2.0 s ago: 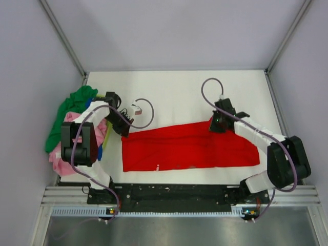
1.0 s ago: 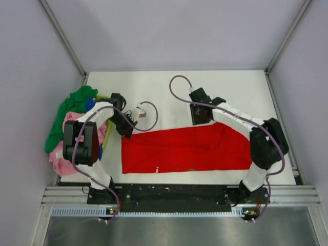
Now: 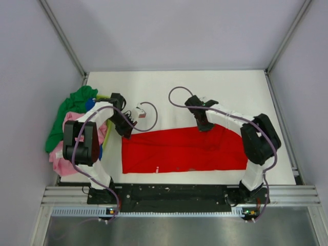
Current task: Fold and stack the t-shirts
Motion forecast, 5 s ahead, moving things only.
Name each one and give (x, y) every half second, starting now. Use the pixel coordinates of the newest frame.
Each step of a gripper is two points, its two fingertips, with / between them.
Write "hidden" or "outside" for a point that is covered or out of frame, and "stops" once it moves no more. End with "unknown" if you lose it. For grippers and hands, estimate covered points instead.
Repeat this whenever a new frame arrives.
robot's left gripper: (130, 139)/(130, 139) (128, 139)/(128, 139) (129, 118)/(129, 118) (126, 134)/(126, 134) (125, 139)/(126, 144) (177, 135)/(176, 138) (217, 156)/(215, 160) (219, 152)/(217, 157) (217, 154)/(216, 157) (216, 153)/(216, 153) (206, 156)/(206, 156)
robot's right gripper: (208, 130)/(209, 130) (242, 147)/(242, 147) (243, 128)/(244, 128) (242, 140)/(242, 140) (242, 144)/(242, 145) (240, 139)/(241, 140) (238, 136)/(239, 136) (237, 136)/(238, 137) (238, 135)/(238, 136) (239, 136)/(239, 136) (234, 155)/(234, 156)

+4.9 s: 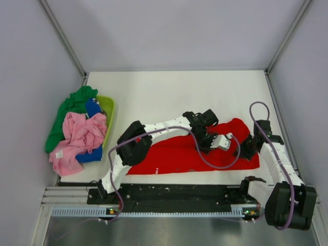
red t-shirt with teddy bear print: (192, 150) (192, 150) (192, 150) (192, 149) (194, 146) (195, 142) (196, 136) (192, 126) (193, 123) (188, 126) (186, 128)
robot's left gripper: (208, 155)/(208, 155) (203, 158)/(203, 158) (203, 156)/(200, 161) (177, 128)/(177, 131) (139, 135)/(141, 138) (138, 134)/(139, 136) (138, 150)/(139, 151) (142, 151)/(143, 153) (145, 147)/(145, 149) (161, 165)/(160, 169) (166, 162)/(161, 173)
robot's right gripper: (234, 154)/(234, 155) (233, 161)/(233, 161) (232, 155)/(238, 163) (238, 128)/(238, 128) (242, 122)/(243, 122) (244, 104)/(244, 104) (239, 127)/(239, 127) (222, 98)/(222, 98) (234, 111)/(235, 111) (205, 93)/(208, 95) (206, 105)/(219, 100)

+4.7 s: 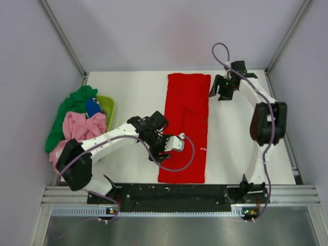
red t-shirt with teddy bear print: (186, 128) (186, 128) (186, 128) (186, 125) (186, 115) (187, 110) (187, 108) stops
robot's left gripper: (165, 153)/(162, 164) (162, 176)/(156, 187) (163, 177)/(162, 179) (163, 174)/(163, 174) (168, 133)/(168, 133) (170, 112)/(170, 112) (167, 110)/(168, 111) (161, 97)/(165, 102) (172, 131)/(171, 142) (171, 138)/(169, 149) (173, 137)/(170, 150)
robot's right gripper: (208, 97)/(217, 100) (203, 145)/(208, 128) (209, 184)/(203, 172) (201, 178)/(201, 178) (198, 129)/(199, 128) (204, 113)/(204, 113) (204, 112)/(204, 112) (210, 108)/(216, 102) (207, 143)/(209, 129) (209, 149)/(210, 130) (207, 152)/(207, 135)

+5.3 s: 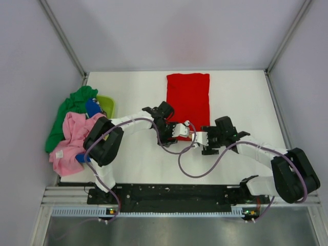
red t-shirt with teddy bear print: (188, 107) (188, 108) (190, 113) (186, 128) (183, 141) (185, 138) (186, 137) (187, 136) (187, 136) (186, 134) (184, 134)
robot's left gripper: (170, 137)/(169, 147) (168, 140)/(168, 140) (166, 141)/(166, 141) (157, 152)/(157, 152) (157, 133)/(157, 133) (164, 112)/(164, 112) (169, 109)/(169, 110) (164, 106)/(166, 109) (166, 148)/(167, 150) (164, 144)/(165, 149) (149, 126)/(153, 131)
robot's right gripper: (206, 148)/(205, 133) (208, 138)/(208, 137) (209, 143)/(209, 142) (208, 153)/(208, 153) (207, 139)/(207, 138) (210, 122)/(210, 122) (211, 122)/(212, 121) (211, 109)/(216, 108) (204, 132)/(205, 132) (205, 117)/(213, 119) (201, 131)/(204, 133)

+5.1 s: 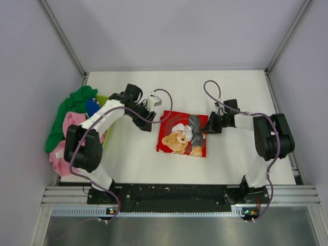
red t-shirt with teddy bear print: (183, 134) (203, 119) (231, 97) (244, 92) (244, 92) (246, 92) (248, 92) stops
robot's left gripper: (147, 126)/(151, 131) (143, 122)/(147, 127) (138, 121)/(143, 126) (137, 120)/(142, 125) (136, 119)/(141, 124) (136, 120)/(141, 125) (135, 119)/(140, 125) (133, 117)/(140, 124) (120, 113)/(136, 120) (122, 123)/(137, 129) (121, 120)/(136, 126)
robot's right gripper: (201, 132)/(202, 132) (218, 115)/(219, 115) (249, 94)/(250, 94) (262, 88)/(269, 87) (259, 73)/(265, 72) (216, 94)/(216, 94) (227, 99)/(227, 99) (208, 98)/(222, 96) (213, 109)/(229, 104) (224, 122)/(242, 122) (227, 123)/(245, 124)

